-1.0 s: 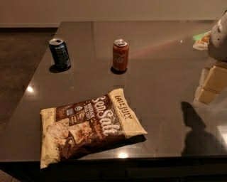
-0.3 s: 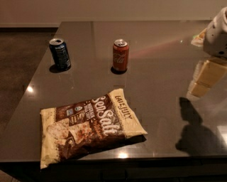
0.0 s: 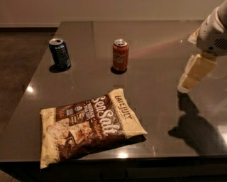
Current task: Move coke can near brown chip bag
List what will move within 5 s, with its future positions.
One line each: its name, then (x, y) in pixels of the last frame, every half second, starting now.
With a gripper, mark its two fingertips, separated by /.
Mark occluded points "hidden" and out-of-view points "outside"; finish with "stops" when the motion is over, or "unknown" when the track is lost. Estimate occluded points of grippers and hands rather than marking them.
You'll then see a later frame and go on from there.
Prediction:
red coke can: (121, 56) (121, 56) (121, 56) (121, 56) (121, 56) (121, 56) (121, 56) (121, 56) (121, 55) (117, 57) (112, 61)
robot gripper with yellow fingers: (182, 90)/(189, 40) (164, 80)/(178, 39) (149, 73)/(169, 38) (137, 69)/(158, 37) (126, 65)/(148, 36) (118, 62)/(139, 35) (113, 60)/(133, 36) (112, 57)/(127, 39) (114, 54)/(122, 44) (111, 56)/(118, 46) (107, 62)/(113, 50)

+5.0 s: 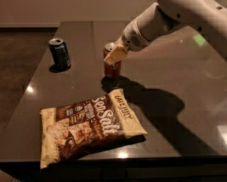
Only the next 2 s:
red coke can: (112, 61) (108, 68) (107, 72) (108, 75) (108, 75)
robot gripper with yellow fingers: (107, 62)/(113, 50) (103, 70)/(110, 56) (102, 75)/(108, 59) (103, 78)/(108, 60) (104, 79)/(109, 60)

